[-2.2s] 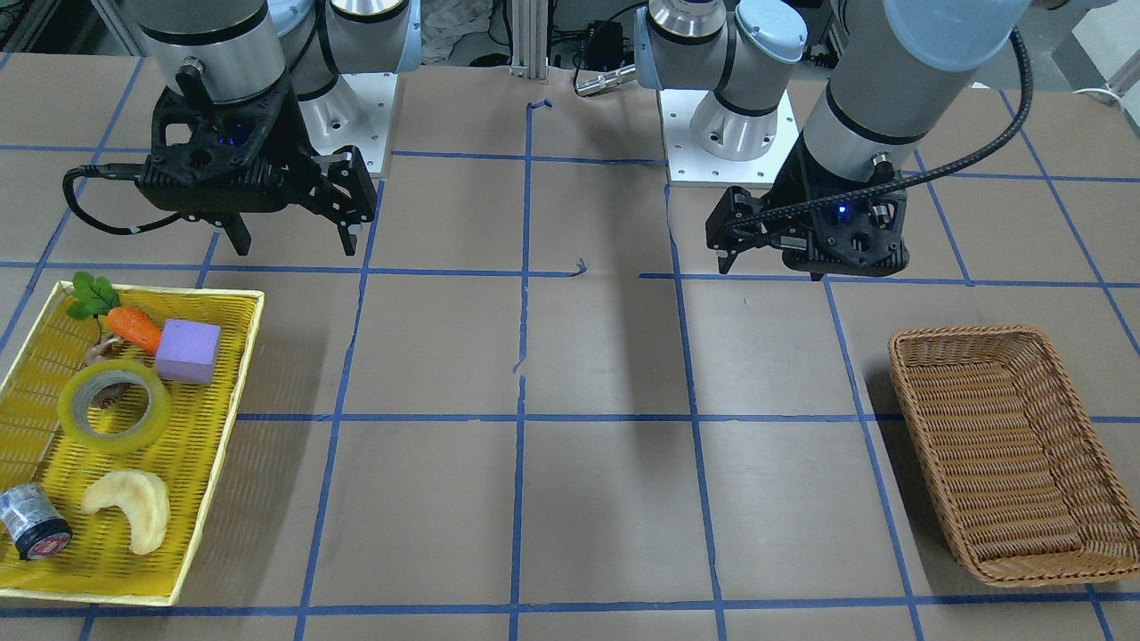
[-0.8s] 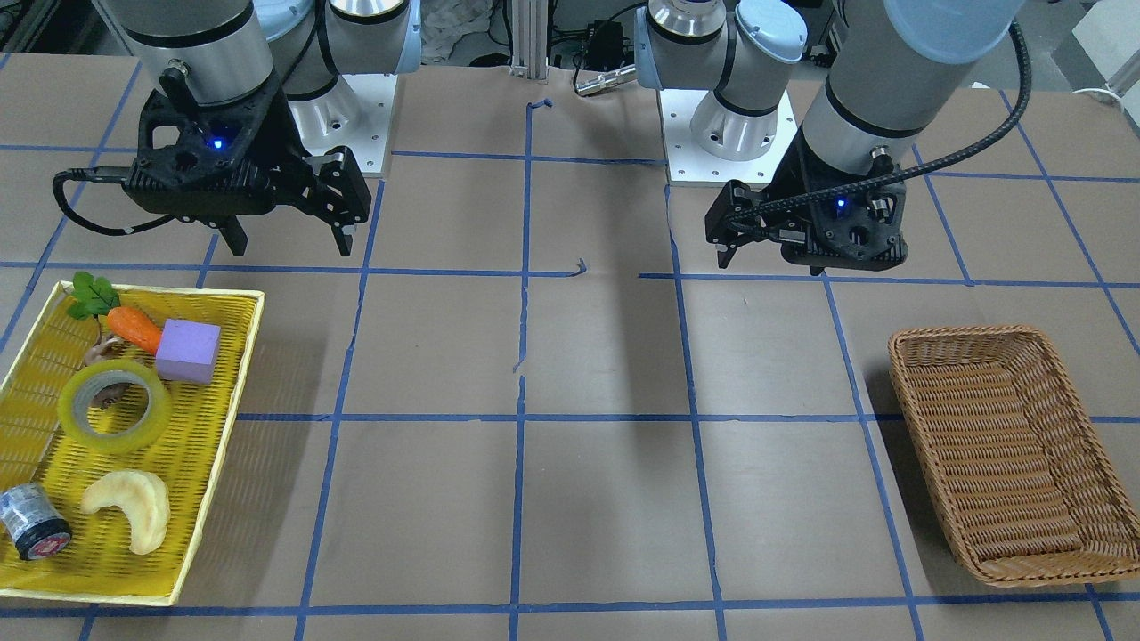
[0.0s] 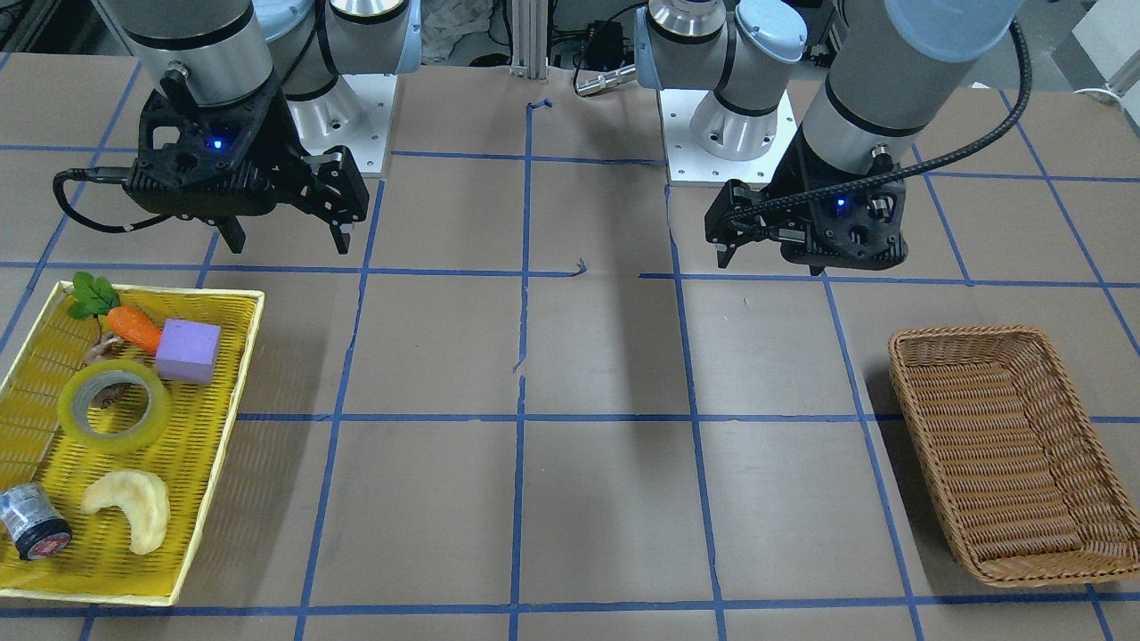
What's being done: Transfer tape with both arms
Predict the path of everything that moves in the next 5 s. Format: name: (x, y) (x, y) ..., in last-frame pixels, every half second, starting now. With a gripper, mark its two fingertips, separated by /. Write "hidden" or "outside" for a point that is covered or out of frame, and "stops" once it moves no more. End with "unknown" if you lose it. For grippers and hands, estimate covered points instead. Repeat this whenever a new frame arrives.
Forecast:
yellow tape roll: (114, 406) (114, 406) (114, 406) (114, 406) (114, 406) (114, 406) (116, 409) (122, 415) (128, 421) (181, 424) (321, 419)
robot's right gripper: (342, 248)/(246, 247) (341, 248)/(245, 247) (315, 254)/(218, 250) (197, 319)/(91, 324) (90, 385)/outside (99, 403)/(22, 418) (109, 403)/(59, 413) (79, 413)/(61, 416) (45, 424)/(24, 427) (161, 442)/(140, 446) (375, 437)/(356, 440)

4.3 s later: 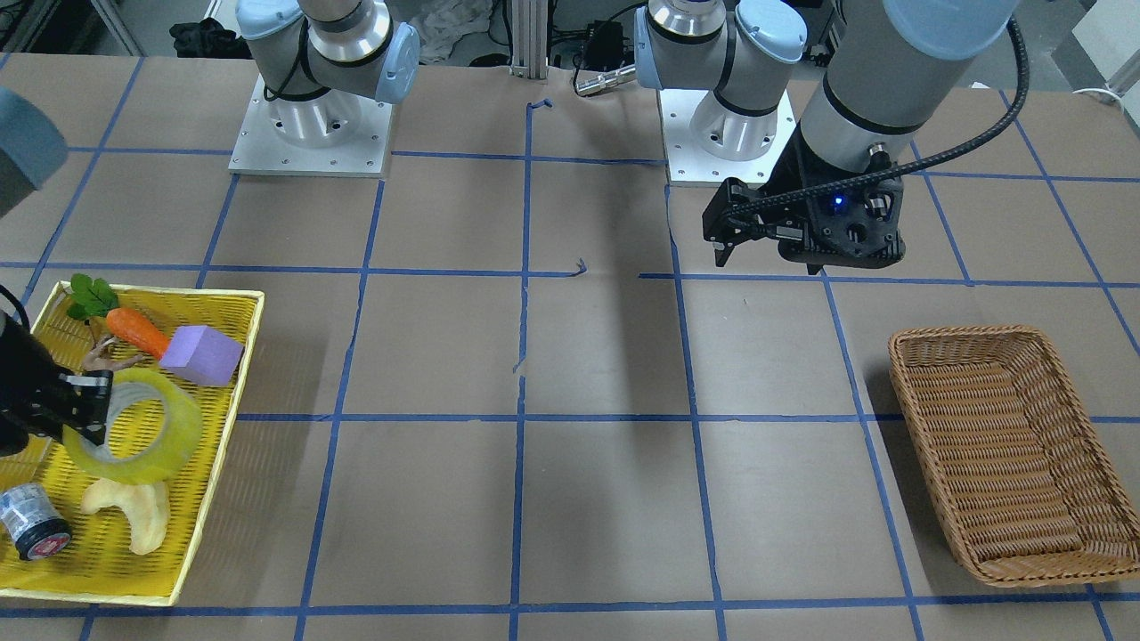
yellow tape roll: (132, 426) (272, 420) (411, 415) (523, 414) (529, 428) (534, 441) (529, 460) stops
robot's left gripper: (806, 267)/(723, 261) (810, 268)/(727, 262) (811, 269)/(727, 263) (808, 270)/(726, 264) (804, 270)/(723, 263) (804, 270)/(723, 264) (804, 270)/(723, 264) (802, 270)/(721, 264) (781, 301)/(700, 291) (713, 381)/(631, 366) (621, 435)/(547, 418)
robot's right gripper: (103, 437)/(81, 441) (305, 441)/(286, 444) (459, 430)/(442, 433) (491, 416)/(476, 418) (502, 412)/(487, 414) (504, 445)/(489, 448) (498, 471)/(482, 474) (502, 457)/(444, 464) (433, 346)/(349, 350) (353, 247)/(262, 248) (338, 228)/(242, 229)

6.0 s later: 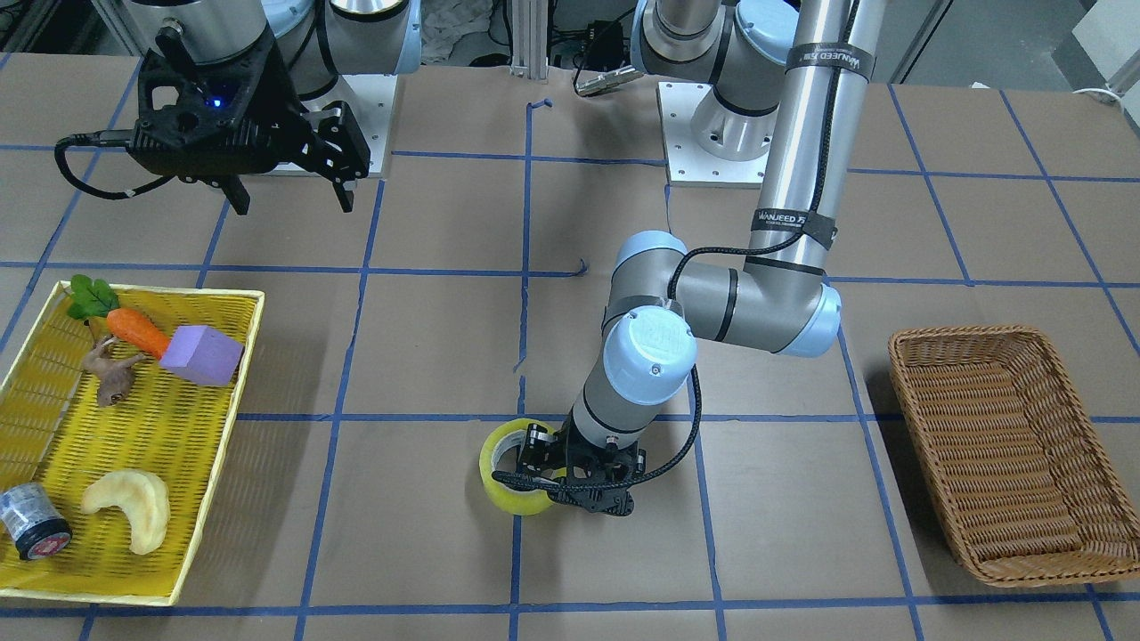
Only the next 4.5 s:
yellow tape roll: (524, 467) (553, 464) (630, 464) (802, 469) (887, 459) (924, 441) (962, 424) (978, 417) stops
robot's left gripper: (597, 486)/(535, 472) (591, 472)/(575, 470) (669, 477)/(651, 475) (904, 478)/(885, 476) (1046, 429)/(1028, 427) (1044, 414)/(1027, 412) (1017, 422)/(1001, 420) (1073, 432)/(1011, 425) (1031, 421)/(954, 411) (862, 346)/(785, 337)

